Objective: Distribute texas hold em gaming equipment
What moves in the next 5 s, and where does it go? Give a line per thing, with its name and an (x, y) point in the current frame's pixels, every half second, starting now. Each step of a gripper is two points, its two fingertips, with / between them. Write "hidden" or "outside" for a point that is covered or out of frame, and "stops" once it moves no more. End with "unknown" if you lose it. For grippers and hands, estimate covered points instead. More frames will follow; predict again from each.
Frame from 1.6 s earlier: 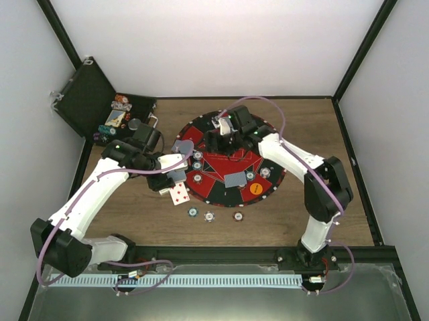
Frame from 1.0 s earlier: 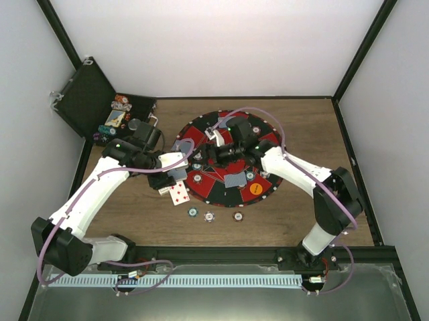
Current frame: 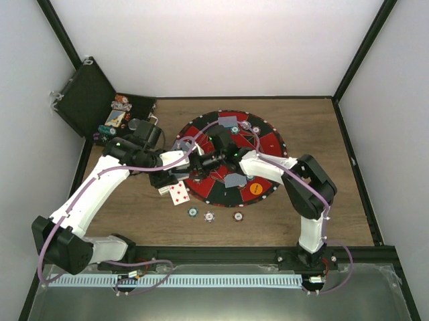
deck of blue-backed cards: (178, 173) (178, 173) (178, 173) (177, 173) (177, 174) (178, 174) (181, 171) (185, 167) stops
blue-backed playing card: (178, 172) (184, 170) (192, 166) (206, 151) (219, 133) (225, 122) stops
blue-backed playing card: hidden hidden (178, 172) (177, 172) (177, 173) (178, 173) (181, 170) (185, 166) stops
robot's left gripper: (173, 166)/(177, 182) (173, 166)/(177, 181) (172, 167)/(176, 182) (172, 167)/(176, 183) (172, 168)/(176, 184) (173, 168)/(176, 184) (176, 165)/(180, 180) (180, 161)/(184, 176) stops
robot's right gripper: (172, 171)/(182, 176) (181, 168)/(187, 171) (188, 165)/(189, 165) (212, 137)/(212, 137) (223, 117)/(223, 117) (222, 113)/(232, 117) (226, 103)/(242, 108) (204, 162)/(215, 167) (189, 169)/(197, 173) (180, 169)/(187, 174) (185, 167)/(189, 170)

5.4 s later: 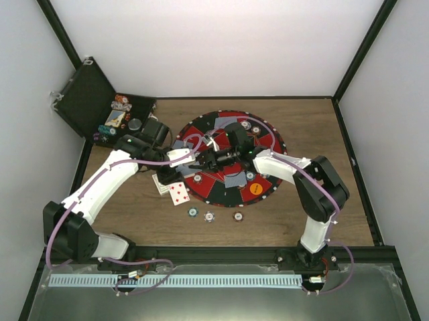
blue-backed playing card: (190, 167) (205, 163) (220, 159) (238, 171) (237, 174) stops
red number playing card: (184, 169) (183, 169) (182, 170) (182, 170) (182, 170) (182, 170) (182, 170) (182, 169) (184, 168) (188, 166) (193, 164)
robot's right gripper: (190, 166)/(194, 168) (194, 165)/(194, 165) (222, 157)/(222, 157) (238, 169)/(239, 169) (240, 169)/(244, 171) (241, 159)/(253, 162) (196, 162)/(207, 166) (182, 167)/(191, 172) (177, 169)/(184, 174) (185, 165)/(190, 168) (190, 163)/(193, 164)

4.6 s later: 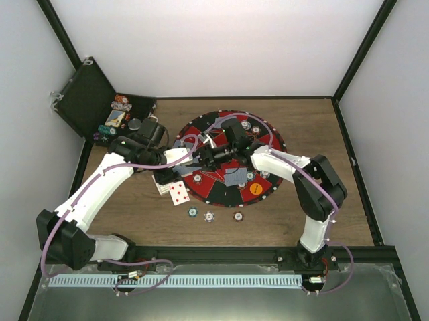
deck of blue-backed cards: (181, 170) (181, 170) (180, 171) (178, 173) (174, 175) (171, 175) (172, 174) (174, 172) (175, 169) stops
red number playing card: (189, 166) (195, 163) (198, 161) hidden hidden hidden hidden hidden (211, 149) stops
court playing card: (181, 169) (181, 170) (180, 171) (178, 172) (174, 174) (171, 175) (172, 173) (174, 171) (175, 168) stops
robot's left gripper: (177, 163)/(181, 178) (176, 164)/(180, 180) (176, 165)/(179, 180) (174, 168)/(178, 183) (166, 171)/(171, 186) (164, 171)/(168, 186) (165, 169)/(169, 184) (166, 168)/(171, 183) (169, 164)/(174, 179) stops
robot's right gripper: (187, 164)/(191, 167) (192, 162)/(193, 162) (206, 157)/(206, 157) (220, 142)/(221, 142) (212, 130)/(212, 129) (209, 144)/(211, 141) (204, 153)/(212, 140) (218, 127)/(241, 119) (204, 151)/(217, 151) (181, 170)/(192, 173) (172, 169)/(181, 173)

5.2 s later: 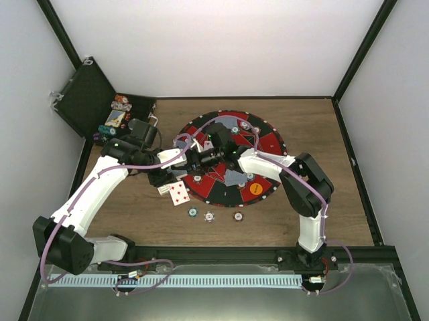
court playing card: (177, 169) (180, 169) (187, 167) (199, 157) hidden hidden hidden (219, 148) stops
robot's right gripper: (172, 168)/(180, 172) (180, 166)/(186, 169) (188, 164)/(190, 165) (201, 154)/(201, 155) (225, 137)/(225, 137) (221, 141)/(221, 141) (215, 152)/(218, 144) (211, 138)/(228, 119) (210, 119)/(228, 113) (187, 163)/(197, 163) (178, 165)/(185, 167)

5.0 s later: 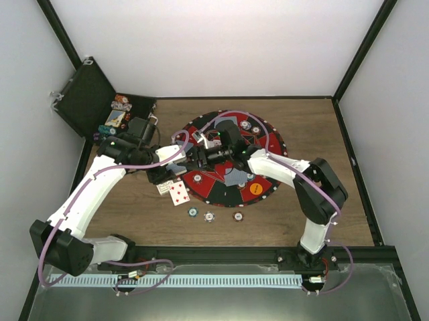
black number playing card: (176, 167) (176, 167) (177, 166) (178, 165) (182, 163) (186, 161) (207, 145) (228, 127) hidden hidden hidden
robot's right gripper: (177, 164)/(184, 167) (172, 164)/(178, 167) (176, 163)/(181, 165) (169, 168)/(175, 171) (174, 164)/(179, 166) (182, 159)/(185, 160) (194, 154)/(194, 154) (223, 123)/(223, 123) (227, 134)/(227, 134) (222, 145)/(230, 136) (215, 149)/(230, 134)

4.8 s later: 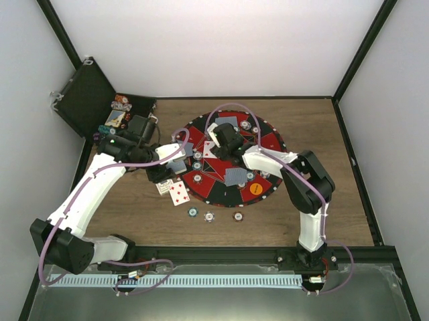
blue-backed playing card: (176, 165) (177, 165) (178, 165) (179, 165) (179, 165) (180, 165) (182, 163) (188, 161) (196, 157) (220, 141) (241, 136)
robot's right gripper: (217, 147)/(230, 134) (210, 145)/(231, 134) (193, 161)/(208, 162) (184, 164)/(195, 168) (177, 165)/(186, 171) (176, 163)/(183, 168) (182, 161)/(187, 163) (187, 158)/(190, 160) (194, 155)/(194, 155) (221, 138)/(221, 138) (249, 132)/(249, 132)

